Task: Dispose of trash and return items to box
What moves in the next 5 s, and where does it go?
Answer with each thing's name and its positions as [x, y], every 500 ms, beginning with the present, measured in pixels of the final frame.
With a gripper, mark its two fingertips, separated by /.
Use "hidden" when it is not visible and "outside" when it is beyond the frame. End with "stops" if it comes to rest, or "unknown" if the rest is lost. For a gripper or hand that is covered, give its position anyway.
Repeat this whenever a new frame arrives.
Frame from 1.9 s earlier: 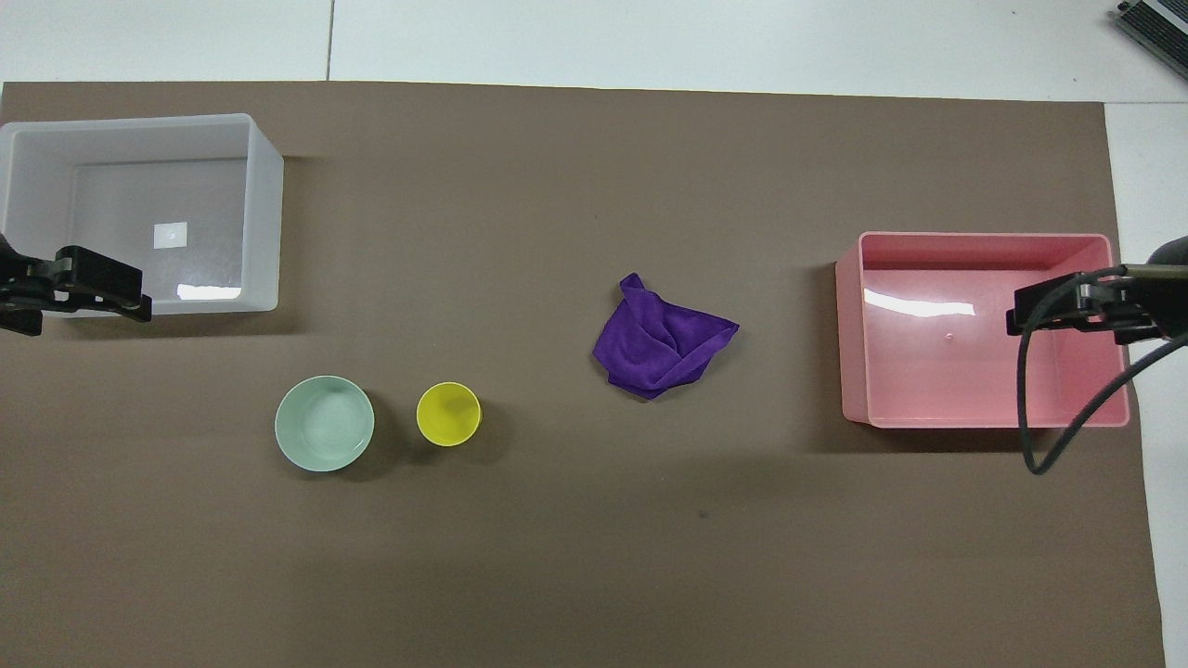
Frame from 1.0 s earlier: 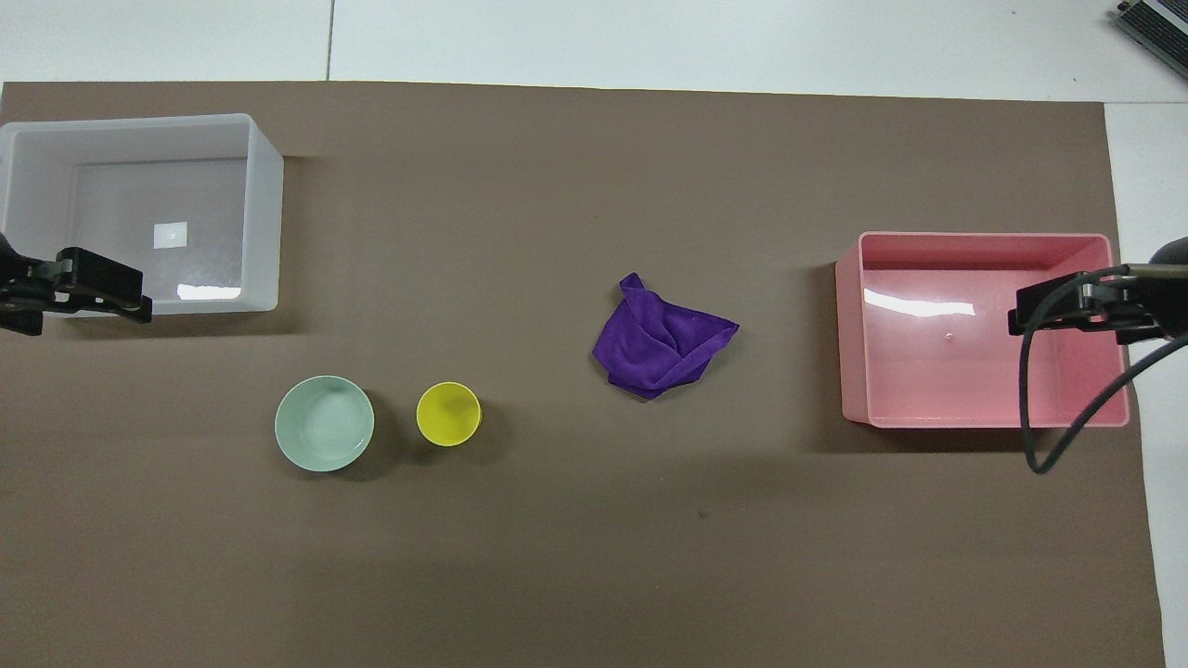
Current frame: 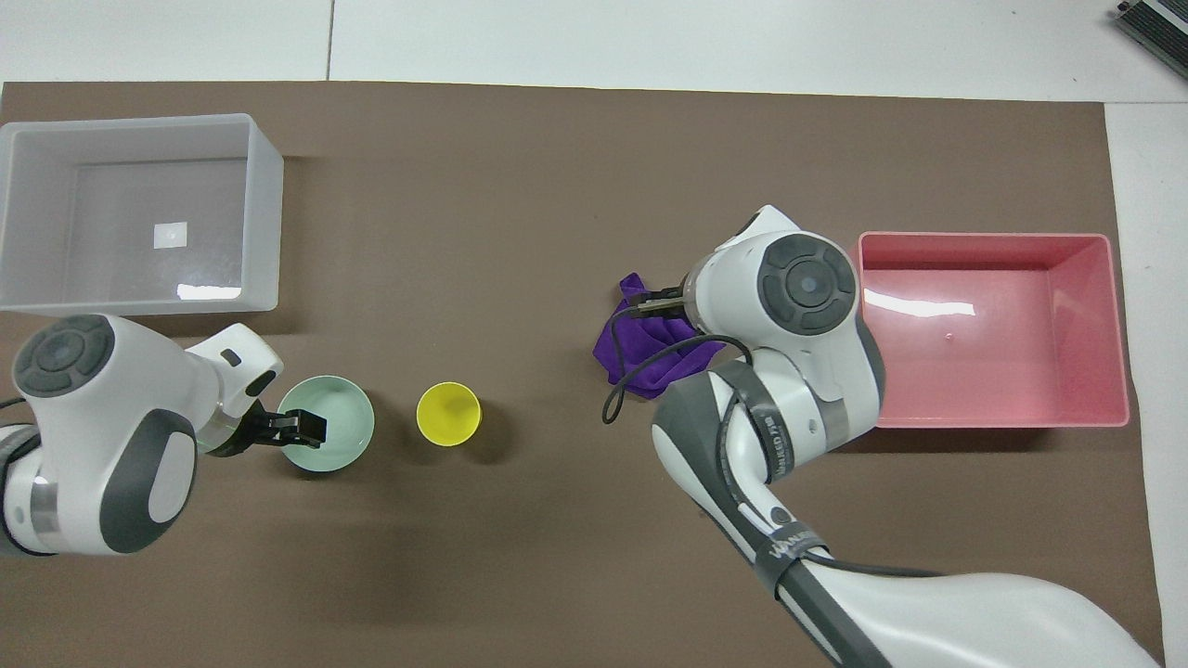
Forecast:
mint green bowl: [323, 423] [323, 423] [301, 428] [220, 392] [119, 269] [159, 221] [170, 215] stops
purple cloth: [661, 341] [661, 341] [675, 341] [711, 326] [842, 289] [971, 328] [960, 335] stops
robot's left gripper: [316, 435]/[247, 440] [312, 447]/[291, 450] [267, 434]/[264, 434] [99, 341]/[95, 342] [77, 224]/[75, 225] [130, 235]/[127, 236] [141, 221]/[112, 235] [121, 200]/[50, 228] [263, 298]/[186, 320] [443, 395]/[374, 407] [458, 415]/[397, 425]
robot's right gripper: [716, 301]/[648, 307] [675, 323]/[615, 331] [659, 335]/[646, 336] [750, 295]/[741, 294] [955, 277]/[946, 277] [981, 320]/[973, 321] [990, 325]/[937, 326] [970, 306]/[896, 300] [1060, 301]/[968, 288] [1166, 318]/[1056, 301] [1160, 335]/[1051, 320]

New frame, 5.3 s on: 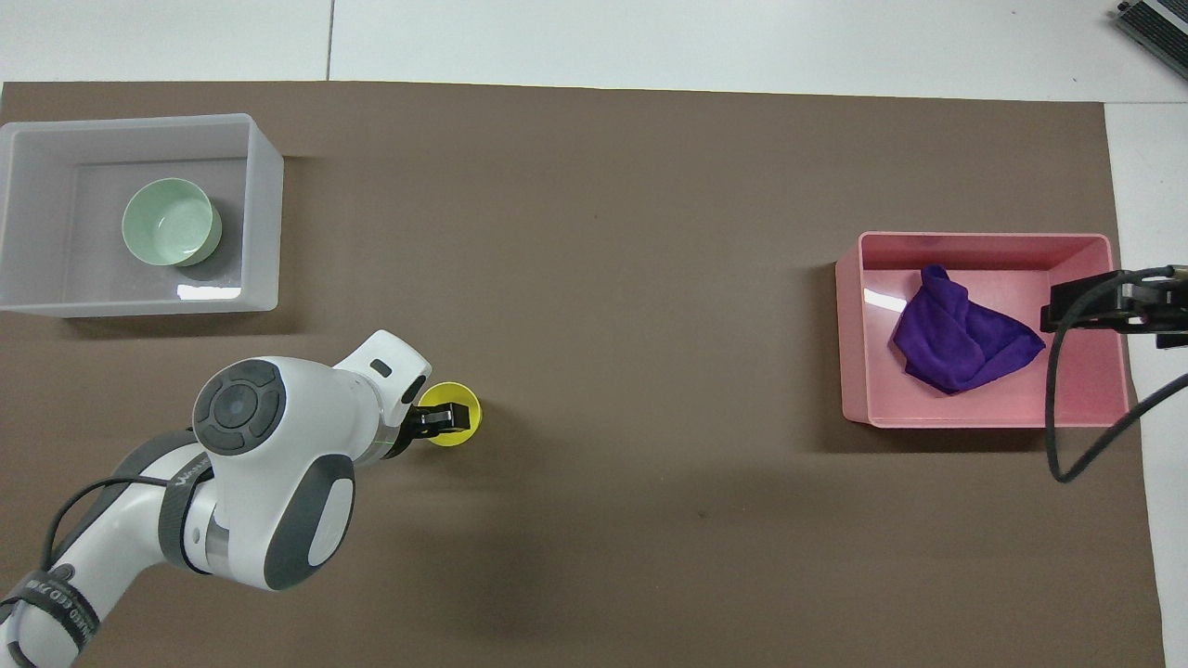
yellow cup: [447, 414] [414, 392] [226, 309] [98, 232] [131, 204] [149, 214] [155, 221] stops
robot's left gripper: [448, 422]/[413, 429] [396, 398]/[394, 399] [194, 324]/[192, 325] [62, 252]/[60, 253] [102, 213]/[101, 214] [123, 226]/[120, 228] [145, 209]/[94, 232] [101, 201]/[27, 227] [122, 276]/[13, 288] [136, 303]/[34, 315] [120, 317]/[16, 330]

